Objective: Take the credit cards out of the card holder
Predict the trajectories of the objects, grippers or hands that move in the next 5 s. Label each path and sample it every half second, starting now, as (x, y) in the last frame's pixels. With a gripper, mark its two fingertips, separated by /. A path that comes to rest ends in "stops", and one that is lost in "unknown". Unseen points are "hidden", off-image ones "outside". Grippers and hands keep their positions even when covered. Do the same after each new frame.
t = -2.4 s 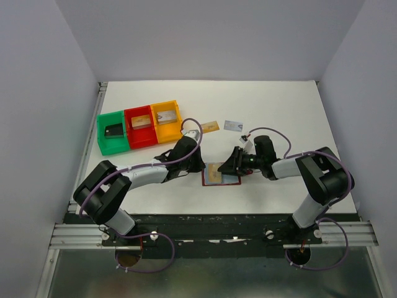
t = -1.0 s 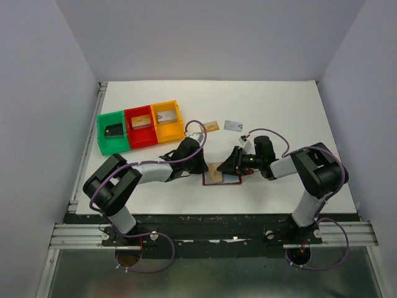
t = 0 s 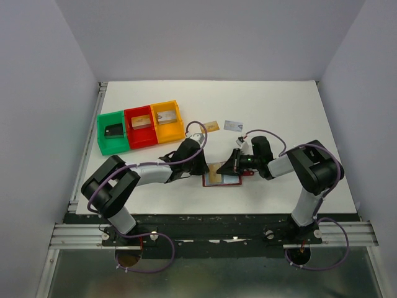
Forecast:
gold credit card: (215, 173) (216, 174) (216, 173) (217, 174) (218, 174) (220, 174) (221, 173) (224, 172) (228, 172) stops
robot's left gripper: (209, 170)/(209, 170) (208, 171)/(208, 171) (209, 171)/(209, 171) (210, 172)/(210, 172) (210, 172)/(210, 172) (210, 171)/(210, 171) (210, 171)/(210, 171) (210, 171)/(210, 171) (206, 172)/(206, 172) (198, 167)/(209, 168) (199, 156)/(206, 162)
robot's right gripper: (217, 172)/(217, 172) (217, 173)/(218, 173) (216, 171)/(217, 172) (216, 172)/(217, 173) (218, 173)/(219, 173) (220, 173)/(221, 174) (221, 172)/(222, 173) (224, 171)/(224, 171) (231, 171)/(231, 171) (237, 164)/(237, 164) (229, 171)/(229, 171)

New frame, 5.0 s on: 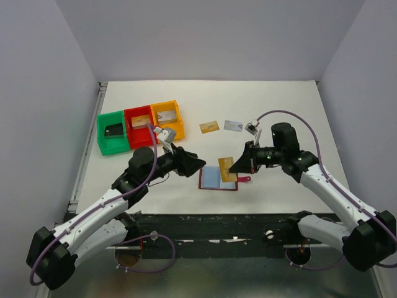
gold credit card: (228, 169) (223, 185) (223, 188) (219, 174) (214, 157) (210, 141) (211, 139) stops
robot's left gripper: (198, 157)/(206, 162) (208, 168)/(209, 176) (213, 177)/(213, 184) (216, 186)/(216, 186) (211, 165)/(211, 165) (207, 141)/(207, 141) (210, 135)/(210, 135) (208, 137)/(209, 136) (204, 139)/(208, 137) (201, 137)/(207, 135) (197, 132)/(204, 130)
robot's right gripper: (230, 170)/(230, 170) (225, 186)/(225, 186) (225, 188)/(225, 188) (225, 188)/(225, 188) (236, 163)/(247, 155) (243, 162)/(256, 159) (239, 162)/(252, 160) (238, 163)/(250, 161) (237, 164)/(249, 162) (237, 166)/(250, 164) (243, 170)/(257, 170)

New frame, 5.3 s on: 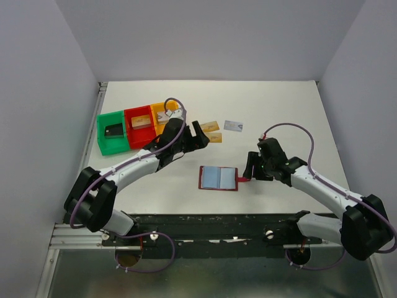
robot's left gripper: (192, 143)/(207, 139) (187, 158)/(200, 155) (196, 166)/(204, 166) (203, 169)/(211, 169) (202, 174)/(211, 175) (205, 175)/(214, 176) (220, 175)/(228, 179) (227, 173)/(235, 178) (221, 175)/(229, 179) stops
robot's right gripper: (244, 175)/(256, 176) (242, 180)/(246, 181) (242, 179)/(242, 179) (241, 179)/(241, 179) (241, 179)/(241, 179) (241, 180)/(241, 180) (241, 182)/(241, 182) (241, 181)/(241, 181) (241, 180)/(241, 180) (237, 179)/(237, 179) (237, 178)/(237, 178)

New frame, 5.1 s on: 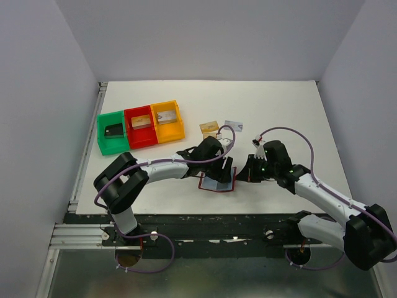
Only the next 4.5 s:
red card holder: (218, 179) (218, 181) (218, 181) (218, 179) (219, 177) (222, 177) (229, 178) stops
robot's left gripper: (221, 175)/(231, 180) (221, 176)/(231, 181) (222, 176)/(231, 181) (217, 173)/(226, 178) (206, 169)/(215, 172) (194, 167)/(203, 168) (198, 165)/(207, 166) (216, 165)/(216, 165) (217, 170)/(217, 170) (216, 173)/(216, 173)
robot's right gripper: (237, 178)/(237, 178) (237, 178)/(237, 178) (236, 177)/(236, 177) (237, 177)/(237, 177) (237, 177)/(237, 177) (242, 176)/(242, 176) (246, 168)/(256, 168) (229, 176)/(232, 176) (224, 177)/(227, 177) (225, 179)/(229, 179)

